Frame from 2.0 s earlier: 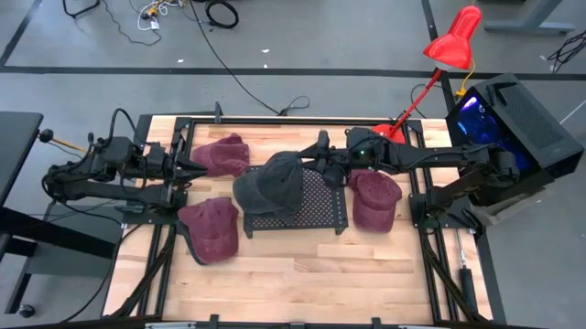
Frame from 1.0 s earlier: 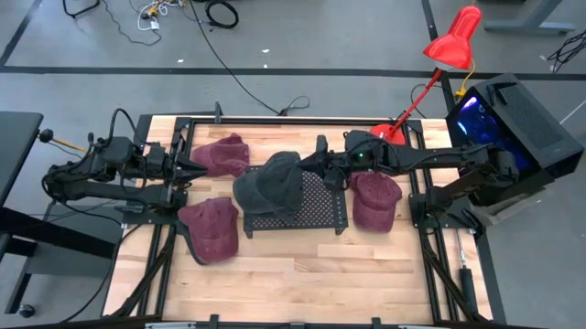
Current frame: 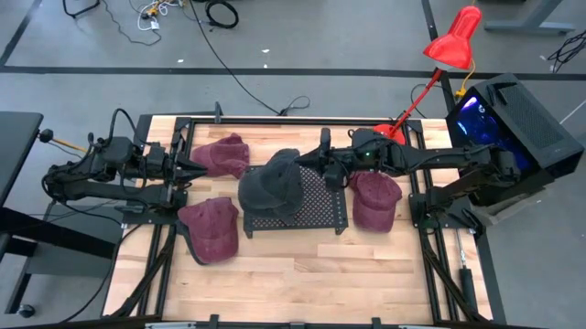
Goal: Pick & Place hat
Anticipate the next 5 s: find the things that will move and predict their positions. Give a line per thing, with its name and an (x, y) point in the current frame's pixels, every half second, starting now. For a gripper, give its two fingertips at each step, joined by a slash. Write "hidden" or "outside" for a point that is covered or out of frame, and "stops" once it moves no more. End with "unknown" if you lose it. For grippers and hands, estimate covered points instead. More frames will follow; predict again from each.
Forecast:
robot's right gripper: (295, 162)/(295, 162) (294, 151)/(294, 151) (295, 155)/(295, 154) (285, 152)/(285, 152) (275, 151)/(275, 151) (275, 146)/(275, 146) (274, 150)/(274, 150) (267, 158)/(267, 158) (268, 158)/(268, 158) (270, 160)/(270, 159) (277, 161)/(277, 161)

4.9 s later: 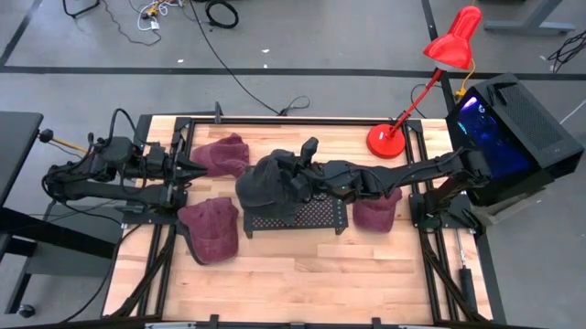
robot's right gripper: (276, 159)/(276, 159) (282, 175)/(282, 175) (286, 176)/(286, 176) (291, 187)/(289, 180) (314, 189)/(309, 173) (329, 195)/(324, 180) (335, 201)/(330, 187) (336, 201)/(331, 187) (337, 202)/(332, 187) (345, 195)/(342, 179) (366, 178)/(367, 162)

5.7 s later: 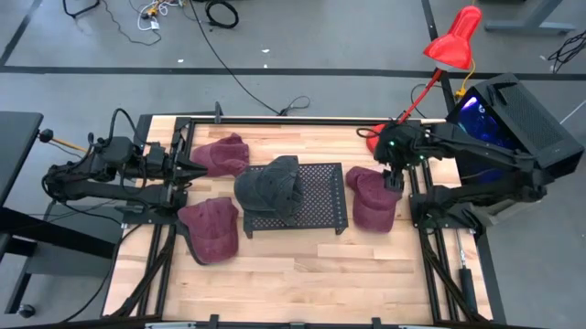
maroon cap: (374, 197) (374, 197) (374, 197) (374, 197) (374, 197) (374, 197) (376, 195) (376, 195) (376, 192) (376, 189) (376, 181)
robot's right gripper: (380, 176)/(382, 163) (382, 172)/(383, 160) (384, 180)/(385, 168) (382, 178)/(383, 167) (380, 181)/(381, 170) (380, 181)/(380, 171) (381, 176)/(381, 174) (384, 177)/(384, 175) (381, 168)/(381, 166) (386, 171)/(385, 169) (386, 165)/(386, 163)

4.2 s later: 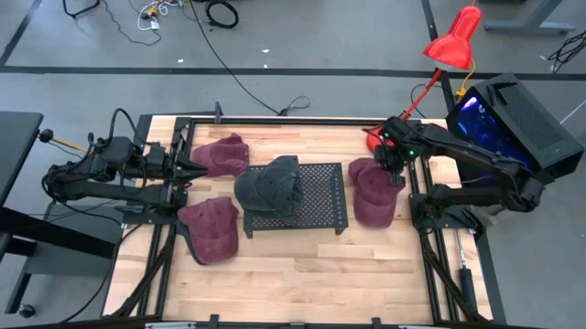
maroon cap: (375, 191) (376, 187) (375, 176) (374, 165) (366, 172) (350, 181) (344, 196) (336, 195) (333, 196) (328, 195) (325, 195)
robot's right gripper: (382, 169)/(382, 167) (386, 168)/(386, 166) (386, 162)/(386, 160) (391, 152)/(390, 150) (381, 158)/(380, 156) (370, 167)/(369, 165) (362, 177)/(361, 175) (349, 175)/(347, 173) (333, 177)/(332, 176) (322, 178)/(320, 177) (317, 183)/(315, 181)

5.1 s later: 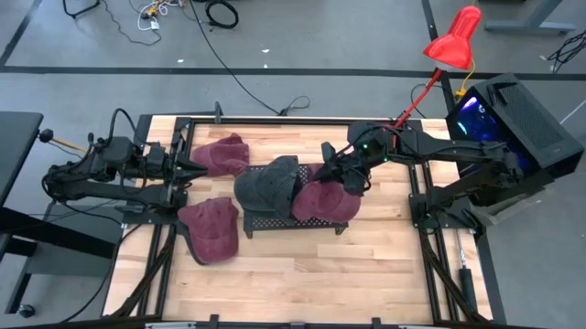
robot's right gripper: (316, 181)/(315, 180) (314, 179)/(313, 178) (312, 174)/(311, 173) (310, 172)/(309, 171) (311, 176)/(307, 171) (318, 177)/(311, 163) (323, 171)/(320, 153) (345, 177)/(341, 160) (353, 187)/(348, 171) (356, 188)/(351, 171) (358, 177)/(357, 161)

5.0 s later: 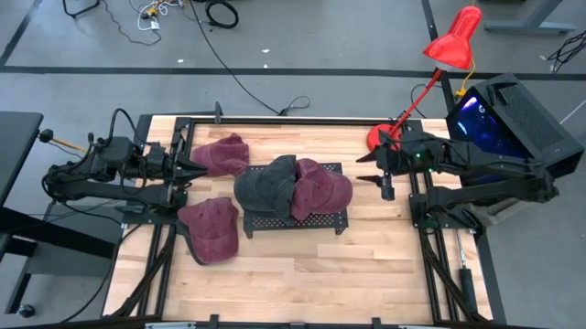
robot's left gripper: (208, 171)/(207, 174) (208, 171)/(208, 174) (208, 171)/(208, 174) (208, 171)/(208, 174) (208, 171)/(208, 174) (208, 171)/(208, 174) (208, 171)/(208, 174) (208, 171)/(208, 174) (208, 169)/(208, 173) (205, 163)/(204, 166) (202, 154)/(201, 157)
robot's right gripper: (357, 178)/(357, 162) (360, 180)/(360, 171) (364, 181)/(364, 178) (365, 183)/(365, 182) (369, 187)/(369, 187) stops

